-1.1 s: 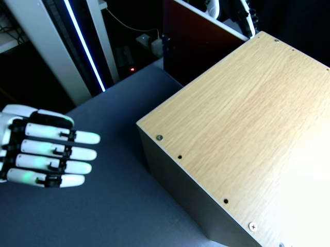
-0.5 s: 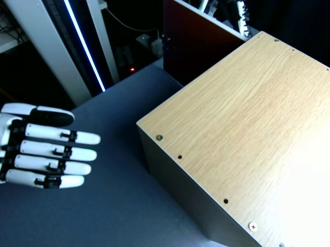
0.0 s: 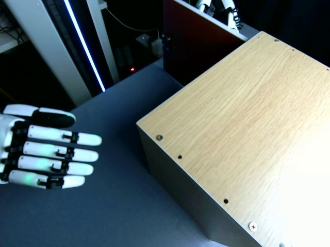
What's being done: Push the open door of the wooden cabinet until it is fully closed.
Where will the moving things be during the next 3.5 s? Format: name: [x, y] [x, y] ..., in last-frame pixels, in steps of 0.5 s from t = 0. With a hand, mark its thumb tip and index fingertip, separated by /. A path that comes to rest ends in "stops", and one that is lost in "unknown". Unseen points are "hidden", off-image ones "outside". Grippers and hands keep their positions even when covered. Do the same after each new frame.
red-brown cabinet door: [200, 55] [195, 57] [189, 62] [178, 79] [178, 91] [185, 103] hidden hidden
left robot hand: [75, 119]/[102, 140] [75, 119]/[102, 141] [76, 120]/[103, 138] [76, 121]/[103, 139] [76, 122]/[103, 139] [76, 122]/[103, 138] [76, 125]/[101, 141] [76, 127]/[101, 143]
right robot hand: [199, 15]/[236, 38] [196, 26]/[228, 39] [192, 32]/[221, 43] [185, 40]/[213, 50] [181, 43]/[206, 57] [177, 50]/[201, 65] [177, 52]/[200, 68] [177, 53]/[200, 69]

